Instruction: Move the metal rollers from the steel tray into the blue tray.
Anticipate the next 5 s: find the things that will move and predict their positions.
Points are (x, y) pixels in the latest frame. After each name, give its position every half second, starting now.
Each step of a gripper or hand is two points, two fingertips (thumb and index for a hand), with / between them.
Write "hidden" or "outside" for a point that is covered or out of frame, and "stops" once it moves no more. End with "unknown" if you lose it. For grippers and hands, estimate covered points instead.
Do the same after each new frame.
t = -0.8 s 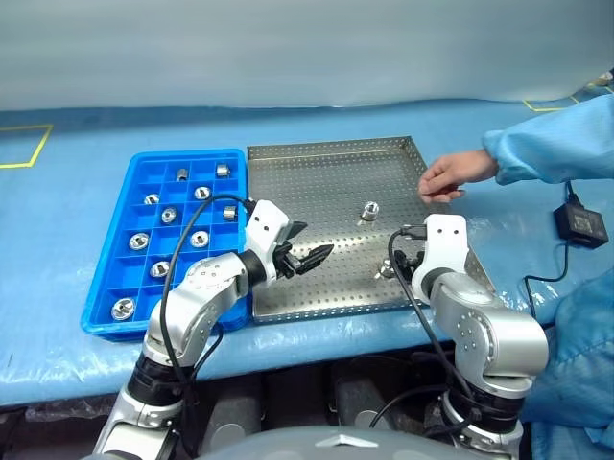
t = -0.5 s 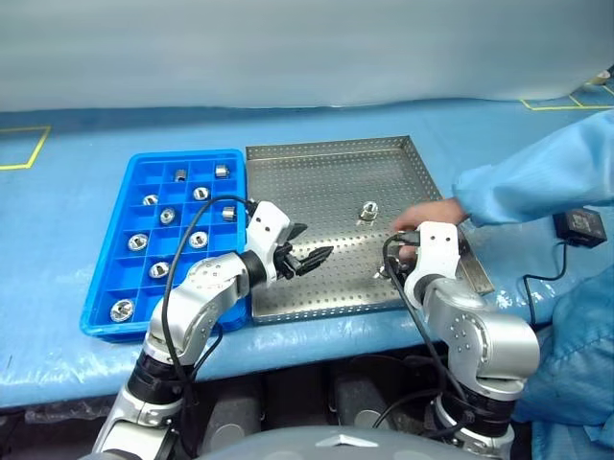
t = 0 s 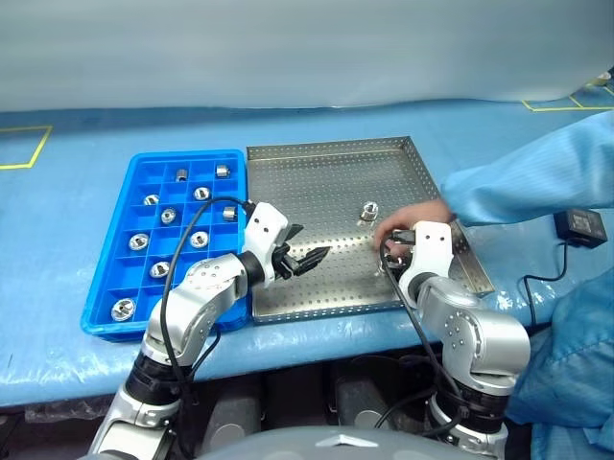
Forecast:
metal roller: (388, 264) (388, 262) (299, 235) (225, 259) (220, 278) hidden hidden hidden hidden hidden (200, 289)
metal roller: (369, 211) (369, 211) hidden (395, 219) (405, 223) hidden hidden (368, 175) (328, 228) (319, 242) (321, 243)
left gripper: (303, 226)/(330, 247) (299, 226)/(326, 247) (237, 220)/(266, 238) (160, 226)/(191, 239) (177, 226)/(208, 239) (248, 218)/(279, 233) (267, 219)/(297, 236) (266, 222)/(296, 238) (251, 219)/(281, 236) (243, 220)/(272, 236) (239, 221)/(268, 237)
right gripper: (407, 255)/(383, 267) (403, 254)/(380, 265) (305, 227)/(293, 238) (234, 244)/(220, 255) (243, 237)/(221, 257) (350, 202)/(321, 213) (382, 194)/(354, 204) (383, 195)/(354, 204) (376, 196)/(348, 206) (358, 214)/(330, 223) (339, 232)/(313, 241)
human hand: (391, 253)/(376, 247) (445, 210)/(439, 204) (504, 253)/(498, 258) (525, 268)/(519, 275) (534, 277)/(529, 284) (515, 261)/(511, 269) (421, 209)/(410, 204) (383, 180)/(368, 173) (328, 207)/(311, 202) (441, 266)/(434, 262) (567, 320)/(571, 314)

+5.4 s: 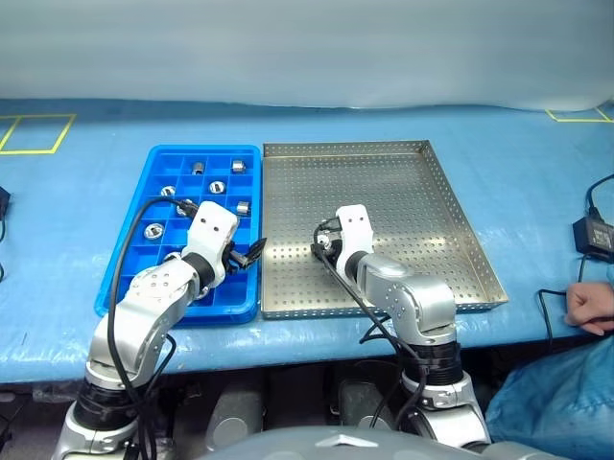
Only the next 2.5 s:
metal roller: (200, 289) (206, 288) (217, 285) (218, 288) (210, 293) (210, 292)
metal roller: (324, 242) (258, 227) (254, 248) (247, 261) (239, 263) (239, 263)
left gripper: (238, 222)/(267, 238) (196, 242)/(226, 256) (194, 235)/(226, 248) (215, 225)/(248, 238) (247, 217)/(282, 233) (247, 218)/(281, 235)
right gripper: (333, 240)/(313, 248) (266, 220)/(248, 235) (274, 208)/(250, 228) (311, 206)/(281, 229) (355, 213)/(324, 236) (349, 209)/(319, 232)

